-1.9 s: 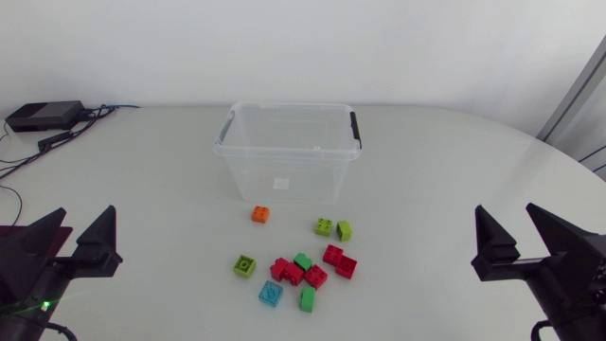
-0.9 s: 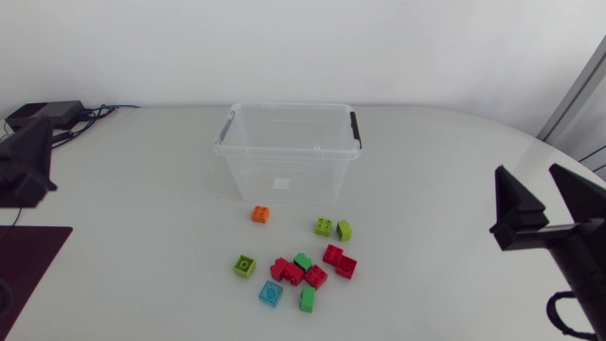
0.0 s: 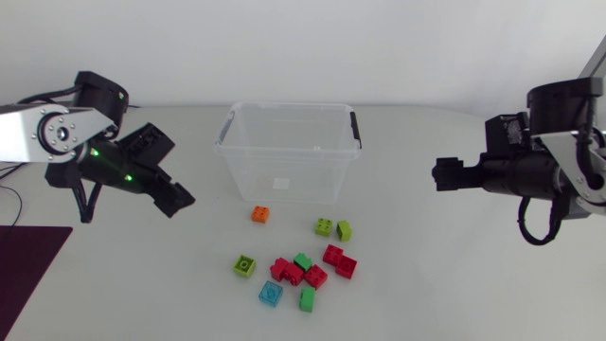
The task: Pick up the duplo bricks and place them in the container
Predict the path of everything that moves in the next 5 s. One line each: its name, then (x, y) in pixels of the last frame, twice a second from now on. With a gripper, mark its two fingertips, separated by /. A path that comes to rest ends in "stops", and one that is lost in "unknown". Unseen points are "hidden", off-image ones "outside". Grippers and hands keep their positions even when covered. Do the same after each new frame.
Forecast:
lime green duplo brick: (244, 266) (244, 266) (243, 266) (235, 267) (239, 134) (261, 149) (278, 174) (281, 179) stops
lime green duplo brick: (344, 230) (344, 230) (344, 230) (344, 230) hidden (351, 177) hidden (305, 171) (302, 171) (298, 170) (295, 170)
orange duplo brick: (260, 214) (260, 214) (260, 214) (260, 214) (260, 214) (260, 214) (260, 214) (260, 214) (256, 217) (251, 220) (247, 203)
robot's left gripper: (172, 184)/(196, 208) (225, 250)/(218, 293) (249, 257)/(239, 288) (237, 268)/(232, 282) (243, 138)/(246, 154) (251, 115)/(266, 128) (195, 136)/(225, 158) (218, 216)/(246, 235) (245, 213)/(274, 230) (254, 218)/(268, 224) (235, 209)/(247, 215)
robot's right gripper: (428, 177)/(470, 176) (394, 238)/(422, 218) (350, 226)/(381, 211) (334, 233)/(362, 220) (338, 238)/(350, 233) (353, 206)/(362, 202) (343, 122)/(354, 118) (314, 122)/(346, 111) (338, 148)/(379, 130) (338, 194)/(375, 169) (338, 271)/(357, 237)

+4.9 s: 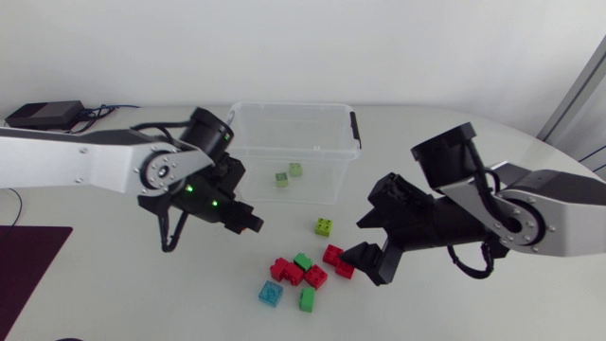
orange duplo brick: (246, 223) (251, 122) (266, 131) (272, 158) (278, 185) hidden hidden hidden (278, 185) stops
red duplo brick: (346, 267) (346, 267) (349, 261) (343, 189) (336, 116) (313, 140) (308, 170) stops
red duplo brick: (332, 255) (332, 255) (332, 255) (332, 255) (332, 255) (332, 255) (332, 255) (332, 255) (332, 255) (341, 239) (351, 182)
translucent blue duplo brick: (271, 294) (271, 294) (271, 294) (271, 294) (271, 294) (271, 294) (269, 293) hidden (242, 157) (257, 162) (268, 167)
robot's left gripper: (237, 224)/(249, 230) (245, 127)/(256, 133) (261, 132)/(273, 138) (225, 130)/(250, 157) (231, 238)/(251, 273) (235, 279)/(262, 312) (256, 281)/(283, 311) (257, 296)/(266, 308) (238, 216)/(248, 228) (253, 138)/(263, 145) (233, 143)/(264, 164)
robot's right gripper: (338, 262)/(359, 228) (338, 286)/(354, 253) (347, 273)/(352, 262) (351, 196)/(360, 186) (328, 128)/(339, 121) (303, 121)/(331, 106) (329, 153)/(365, 132) (337, 250)/(361, 217) (332, 277)/(350, 245) (333, 261)/(340, 250) (352, 190)/(362, 179)

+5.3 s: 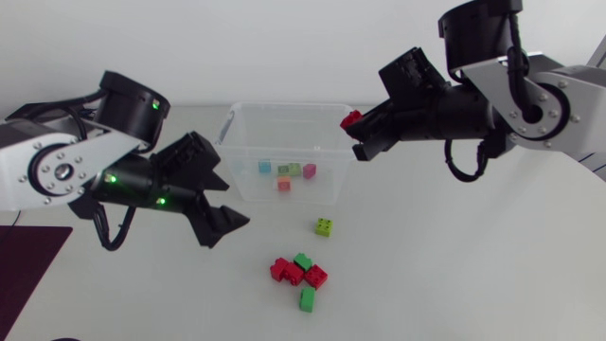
lime green duplo brick: (324, 226) (324, 226) (324, 226) (324, 226) hidden hidden hidden hidden (324, 226) (331, 217) (338, 207)
red duplo brick: (352, 121) (317, 115) (326, 194) (326, 194) (326, 194) (326, 194) hidden hidden hidden hidden hidden
red duplo brick: (279, 269) (279, 269) (279, 269) (279, 269) (265, 258) (245, 176) (244, 142) (248, 123) (253, 105) (257, 118) (262, 131)
robot's left gripper: (229, 193)/(249, 230) (256, 231)/(253, 279) (278, 241)/(262, 284) (286, 260)/(266, 295) (270, 271)/(264, 284) (240, 181)/(240, 198) (245, 142)/(250, 158) (246, 142)/(250, 158) (252, 109)/(260, 122) (258, 104)/(267, 112) (261, 115)/(271, 122)
robot's right gripper: (346, 134)/(357, 126) (311, 126)/(324, 118) (309, 129)/(342, 110) (335, 207)/(368, 185) (316, 231)/(348, 211) (314, 233)/(345, 221) (310, 221)/(342, 211) (311, 217)/(346, 210) (298, 230)/(337, 228) (311, 228)/(344, 230) (327, 231)/(340, 231)

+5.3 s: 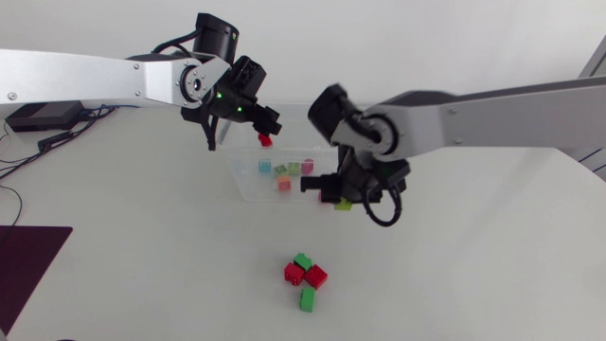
lime green duplo brick: (343, 202) (327, 159) (312, 117) (315, 157) hidden (316, 181) hidden (316, 181) hidden hidden hidden
red duplo brick: (264, 138) (264, 164) (263, 189) hidden hidden hidden hidden (263, 189) stops
red duplo brick: (294, 274) (294, 274) (294, 274) hidden (294, 274) hidden (283, 273) (266, 202) (263, 161) (268, 140) (270, 150)
robot's left gripper: (256, 113)/(276, 127) (211, 92)/(239, 122) (251, 208)/(264, 250) (268, 241)/(288, 279) (279, 257)/(305, 291) (276, 263)/(294, 284) (280, 265)/(289, 276) (252, 206)/(262, 218) (262, 113)/(274, 121) (265, 113)/(276, 119) (250, 117)/(277, 129)
robot's right gripper: (336, 206)/(351, 206) (326, 134)/(342, 134) (302, 119)/(318, 117) (312, 90)/(354, 89) (358, 132)/(403, 132) (364, 172)/(407, 170) (364, 199)/(403, 190) (343, 277)/(373, 251) (318, 286)/(348, 261) (310, 294)/(337, 267) (311, 287)/(325, 274)

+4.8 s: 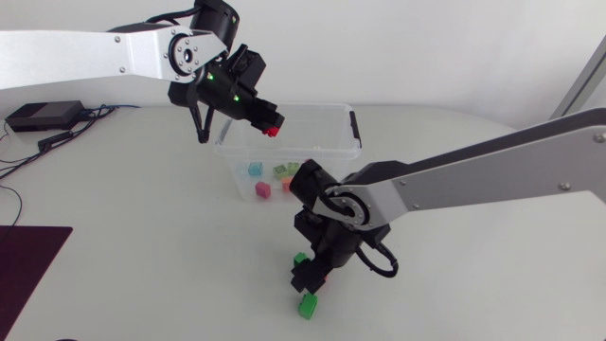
red duplo brick: (263, 189) (253, 187) (251, 187) hidden hidden hidden (249, 188) stops
red duplo brick: (271, 128) (278, 177) (281, 186) hidden hidden hidden hidden hidden hidden (281, 186) (282, 185)
red duplo brick: (317, 277) (329, 250) (328, 150) (316, 160) (305, 192) hidden hidden hidden hidden (305, 192) (305, 192)
green duplo brick: (302, 262) (302, 262) (302, 262) (302, 262) (302, 262) (302, 262) (298, 254) (283, 212) (268, 170) (256, 139) (260, 151)
green duplo brick: (308, 306) (308, 306) (308, 306) (308, 306) (308, 306) (308, 306) (308, 306) (308, 306) (308, 306) (308, 293) (312, 227)
robot's left gripper: (263, 122)/(276, 128) (223, 101)/(256, 121) (237, 193)/(258, 231) (262, 240)/(283, 280) (280, 235)/(305, 271) (291, 246)/(318, 278) (289, 255)/(301, 268) (282, 233)/(291, 243) (263, 160)/(274, 168) (247, 131)/(258, 137) (253, 127)/(269, 135)
robot's right gripper: (308, 288)/(331, 266) (320, 269)/(330, 260) (323, 159)/(336, 153) (314, 131)/(338, 126) (365, 160)/(405, 150) (370, 214)/(408, 195) (382, 251)/(416, 223) (338, 333)/(357, 286) (304, 331)/(322, 289) (305, 317)/(313, 298) (318, 285)/(326, 269)

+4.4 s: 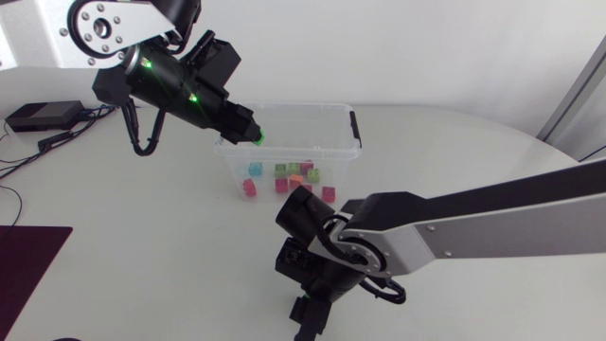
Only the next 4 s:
green duplo brick: (256, 136) (259, 149) (263, 161) (266, 170) stops
green duplo brick: (308, 306) (311, 240) (315, 174) (320, 131) (328, 179) (328, 170) stops
robot's left gripper: (248, 136)/(260, 143) (255, 127)/(266, 132) (227, 115)/(260, 129) (164, 92)/(207, 108) (75, 86)/(135, 104) (8, 102)/(80, 116) outside/(68, 135) (31, 165)/(98, 174) (73, 206)/(127, 210)
robot's right gripper: (301, 320)/(311, 293) (316, 299)/(322, 283) (323, 178)/(335, 167) (311, 125)/(324, 118) (303, 121)/(335, 105) (357, 94)/(406, 74) (475, 106)/(546, 88) (497, 163)/(566, 152) (476, 207)/(531, 204)

